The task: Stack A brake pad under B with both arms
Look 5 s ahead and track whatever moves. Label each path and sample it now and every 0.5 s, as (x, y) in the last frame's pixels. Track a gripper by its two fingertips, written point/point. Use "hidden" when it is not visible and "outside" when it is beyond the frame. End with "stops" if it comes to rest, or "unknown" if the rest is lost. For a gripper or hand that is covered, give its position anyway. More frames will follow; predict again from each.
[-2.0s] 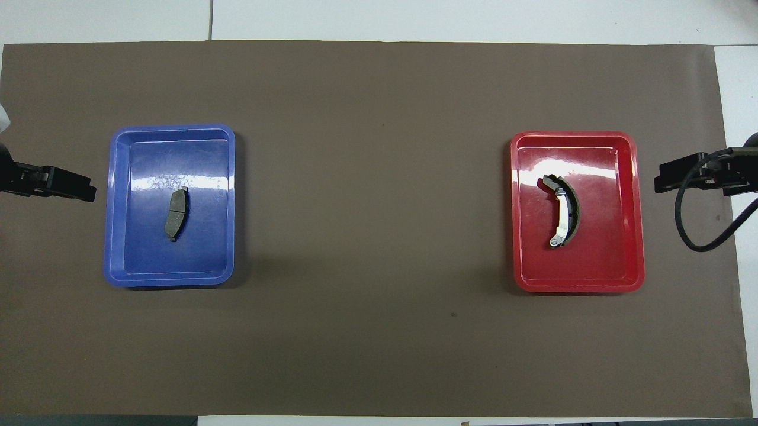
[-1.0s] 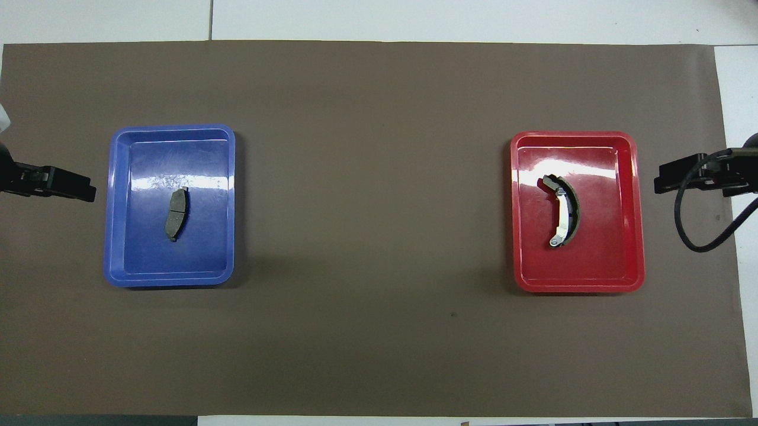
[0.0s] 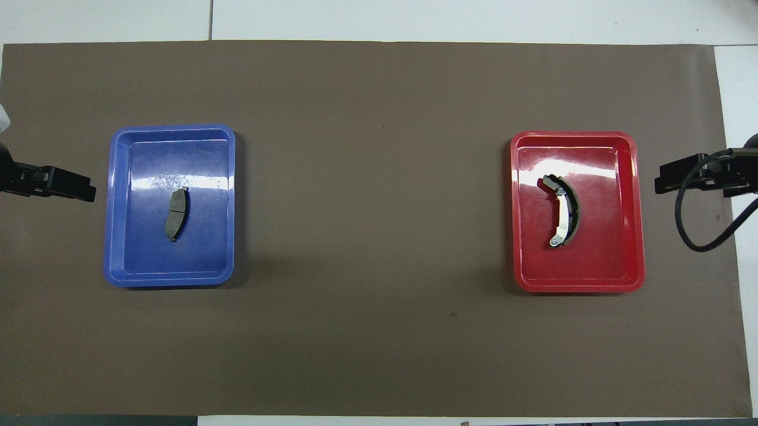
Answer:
small dark flat brake pad: (176, 214) (176, 214) (176, 214) (176, 214) (176, 214) (176, 214) (176, 214) (176, 214) (180, 191) (303, 209) (349, 219)
robot's left gripper: (86, 193)/(26, 188) (86, 193)/(26, 188) (86, 193)/(26, 188) (85, 195)/(25, 191) (143, 195)/(93, 189) (177, 212)/(138, 208) (186, 214)/(154, 211) (186, 211)/(164, 208) (189, 188)/(171, 184) (307, 200)/(288, 198) (370, 218)/(353, 218)
robot's right gripper: (726, 189)/(661, 186) (726, 189)/(661, 186) (727, 189)/(662, 186) (729, 189)/(663, 186) (736, 191)/(671, 187) (736, 191)/(671, 187) (736, 192)/(671, 188) (737, 193)/(672, 188) (737, 193)/(672, 189) (713, 191)/(652, 188) (640, 185)/(592, 184)

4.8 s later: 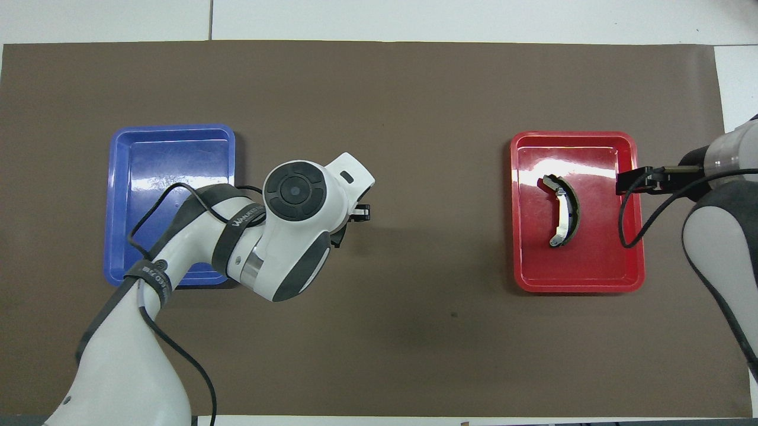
small dark flat brake pad: (343, 220) (354, 218) (362, 217) (362, 217) (362, 217) (362, 217) (362, 217) (362, 217) (362, 217) (362, 217) hidden
curved silver and black brake shoe: (563, 211) (563, 211) (563, 211) (562, 211) (561, 212) (545, 199) (478, 183) hidden hidden hidden hidden
robot's left gripper: (347, 214)/(329, 214) (373, 213)/(356, 213) (369, 206)/(326, 208) (233, 179)/(184, 175) (132, 185)/(80, 175) (95, 205)/(37, 196) (91, 210)/(33, 201) stops
robot's right gripper: (674, 190)/(620, 188) (608, 192)/(564, 192) (586, 201)/(544, 202) (587, 209)/(549, 209) (575, 211)/(556, 212) (578, 200)/(558, 202) (490, 184)/(469, 184) (417, 194)/(397, 192) (396, 207)/(377, 206) (390, 214)/(372, 213) (384, 221)/(365, 221)

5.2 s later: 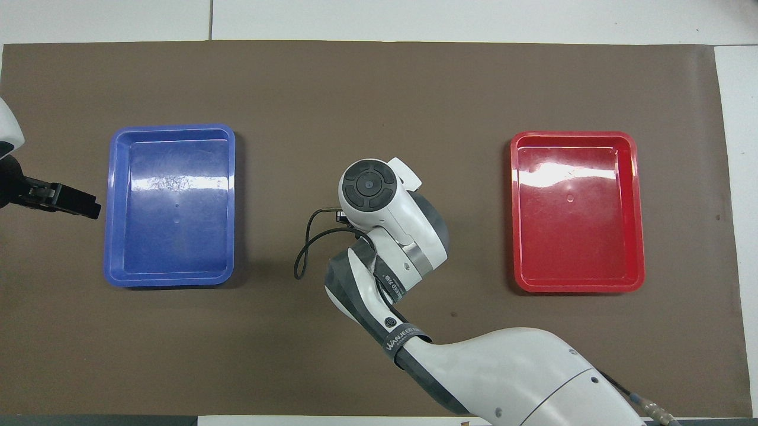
robot's right gripper: (384, 221)/(365, 220) (387, 221)/(361, 220) (404, 209)/(361, 205) (538, 157)/(484, 149) (672, 162)/(608, 153) (715, 192)/(647, 185) (722, 196)/(652, 194) (756, 191)/(684, 188) stops

